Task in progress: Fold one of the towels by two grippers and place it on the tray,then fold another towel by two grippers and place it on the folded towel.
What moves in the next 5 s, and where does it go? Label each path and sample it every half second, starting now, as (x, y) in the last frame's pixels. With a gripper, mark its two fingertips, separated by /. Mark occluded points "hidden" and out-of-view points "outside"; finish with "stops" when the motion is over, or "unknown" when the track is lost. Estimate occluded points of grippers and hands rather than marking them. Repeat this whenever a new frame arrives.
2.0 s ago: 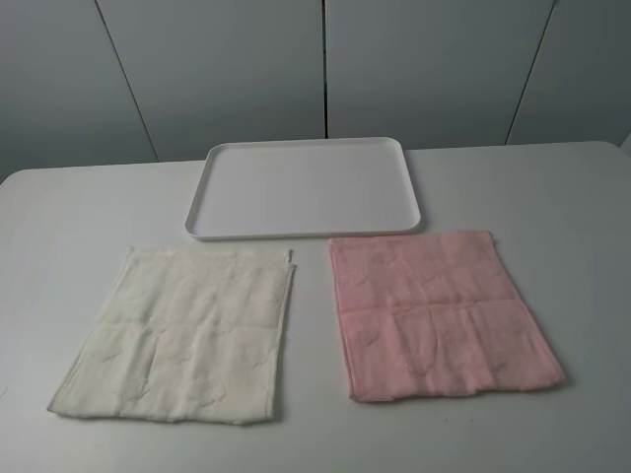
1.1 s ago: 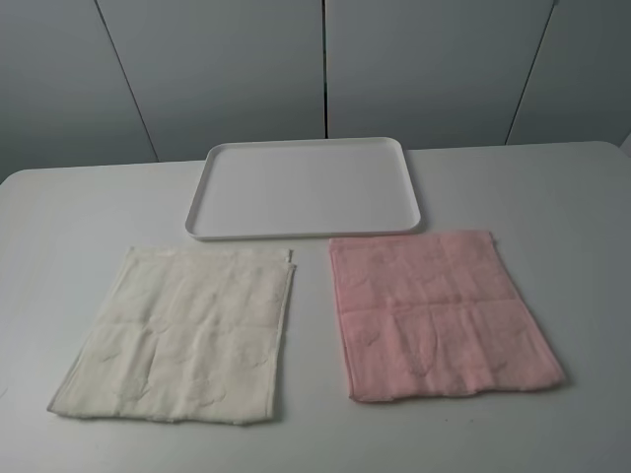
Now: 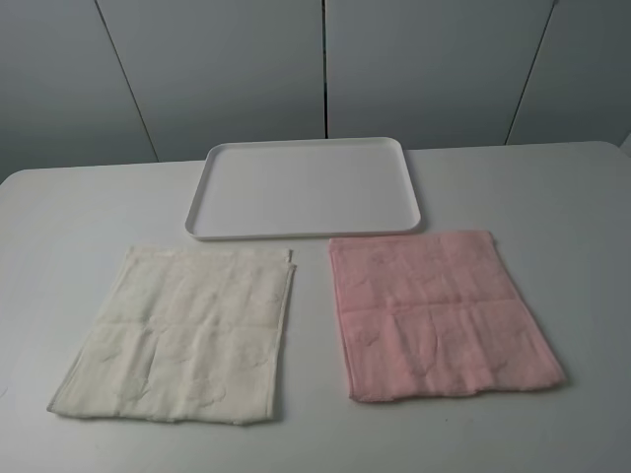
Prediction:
left gripper: outside outside outside outside outside (335, 323)/(333, 286) (355, 380)/(353, 341) (371, 406)/(364, 357) (371, 416)/(365, 364) (377, 431)/(369, 375) (380, 440)/(372, 382)
right gripper: outside outside outside outside outside (581, 320)/(605, 291) (577, 369)/(601, 330) (573, 385)/(593, 341) (571, 391)/(588, 345) (569, 394)/(584, 347) (567, 402)/(582, 353)

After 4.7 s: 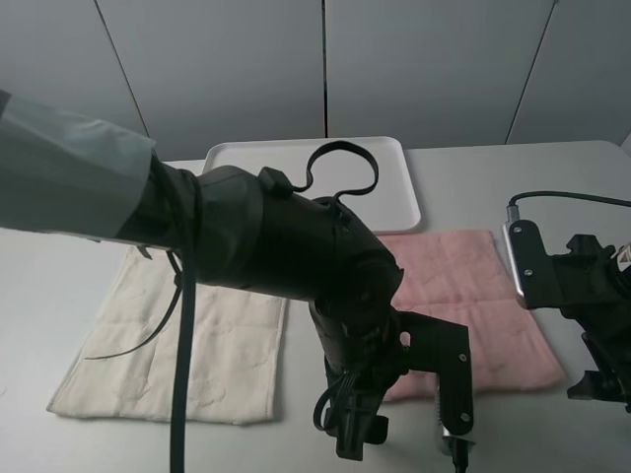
pink towel: (437, 313) (437, 313) (437, 313) (437, 313) (440, 317) (442, 319) (443, 320) (443, 318) (442, 309) (439, 298) (434, 286)
left gripper: (381, 438)/(372, 380) (379, 441)/(372, 383) (379, 443)/(372, 384) (379, 443)/(372, 384) (379, 443)/(372, 384) (381, 441)/(373, 386) (381, 420)/(375, 388) (378, 389)/(377, 382) (377, 368)/(376, 362) (377, 341)/(376, 335) (374, 314)/(372, 307)
right gripper: (568, 394)/(584, 347) (567, 406)/(581, 356) (563, 417)/(576, 364) (553, 423)/(563, 368) (543, 403)/(551, 373) (536, 385)/(540, 372) (532, 375)/(534, 366) (527, 373)/(529, 364) (522, 360)/(524, 351) (518, 336)/(520, 328) (504, 314)/(507, 306)

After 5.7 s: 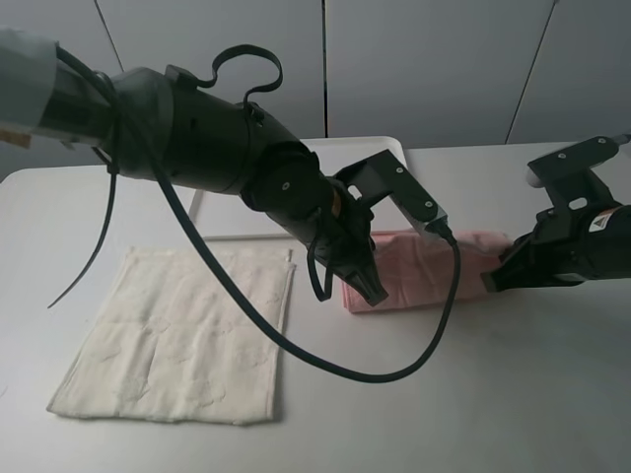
left gripper: (369, 277)/(367, 270) (375, 270)/(355, 258) (362, 249)/(329, 235) (353, 254)/(303, 233) (366, 273)/(314, 251) (364, 272)/(311, 255) (361, 276)/(311, 258) stops
right gripper: (485, 284)/(489, 275) (492, 261)/(481, 241) (489, 231)/(470, 218) (506, 221)/(560, 221) (523, 232)/(602, 231) (516, 241)/(595, 228) (514, 252)/(591, 235) (509, 266)/(587, 248) (498, 272)/(571, 257) (490, 282)/(554, 268) (492, 281)/(534, 272)

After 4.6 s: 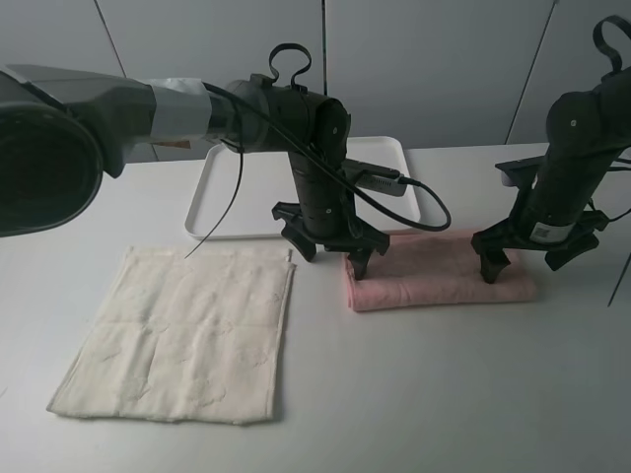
pink towel: (438, 269) (438, 270) (436, 270) (437, 270) (438, 272) (418, 275) (406, 272) (394, 270) (388, 269) (382, 268) (378, 267)
left gripper: (360, 279)/(311, 261) (360, 280)/(312, 261) (360, 280)/(312, 261) (360, 280)/(312, 261) (359, 281)/(311, 261) (356, 283)/(307, 263) (356, 283)/(307, 263) (356, 283)/(307, 263) (348, 263)/(298, 245) (339, 243)/(289, 226) (331, 226)/(280, 209)
right gripper: (489, 283)/(552, 269) (492, 281)/(532, 272) (495, 280)/(511, 270) (496, 280)/(511, 270) (503, 278)/(516, 268) (460, 266)/(472, 258) (432, 256)/(444, 254) (404, 247)/(416, 250) (393, 237)/(407, 246) (382, 227)/(399, 242) (368, 223)/(389, 243)

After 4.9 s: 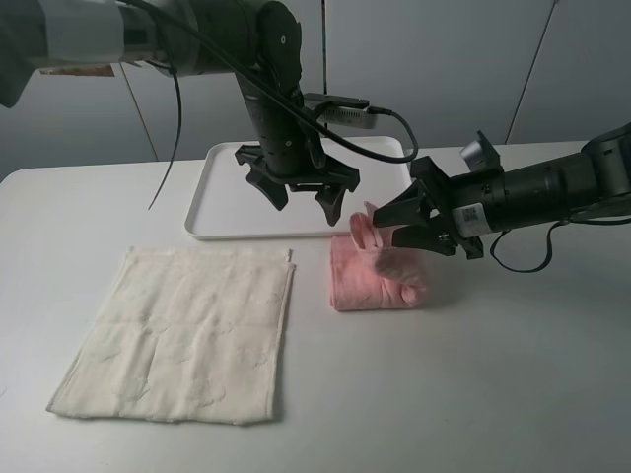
pink towel: (378, 267) (378, 269) (378, 268) (379, 264) (380, 262) (380, 262) (374, 264) (374, 264) (374, 265) (366, 268) (349, 258)
left gripper: (332, 226)/(281, 210) (324, 219)/(272, 202) (303, 187)/(251, 173) (289, 168)/(239, 155) (275, 140)/(224, 130) (224, 183)/(174, 170) (224, 197)/(175, 185) (224, 197)/(175, 185) (224, 197)/(175, 185) (223, 193)/(173, 181) (217, 184)/(166, 173)
right gripper: (373, 219)/(391, 238) (347, 241)/(377, 262) (338, 233)/(373, 259) (365, 226)/(416, 244) (385, 220)/(448, 232) (414, 234)/(469, 250) (401, 259)/(450, 270) (389, 255)/(435, 268) (382, 260)/(422, 273) (379, 263)/(407, 267) (365, 253)/(384, 251)

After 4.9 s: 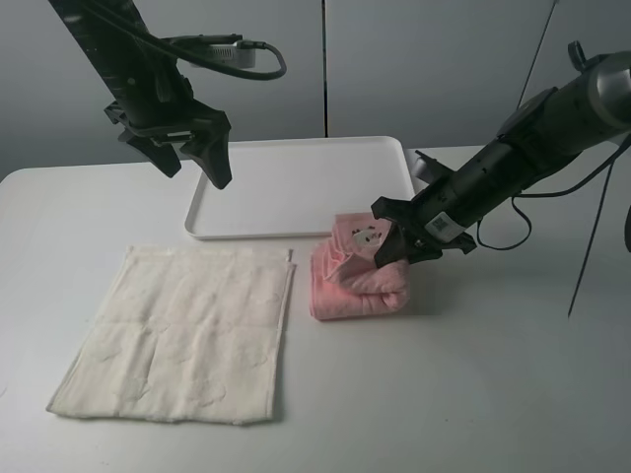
pink towel: (360, 270) (314, 221) (269, 171) (262, 159) (296, 169) (307, 175) (310, 177) stops
left gripper: (222, 189)/(172, 177) (201, 168)/(149, 159) (179, 148)/(126, 140) (167, 136)/(113, 129) (168, 136)/(115, 129) (170, 135)/(117, 129) (166, 139)/(113, 131) (152, 139)/(101, 126) (101, 142)/(60, 121) (33, 226)/(13, 204) (27, 313)/(13, 286)
right gripper: (377, 265)/(395, 263) (329, 213)/(346, 213) (280, 161)/(298, 162) (273, 147)/(289, 149) (307, 162)/(320, 161) (305, 168)/(338, 164) (305, 155)/(353, 143) (318, 134)/(368, 112) (326, 154)/(373, 127) (314, 257)/(350, 222) (295, 330)/(328, 303)

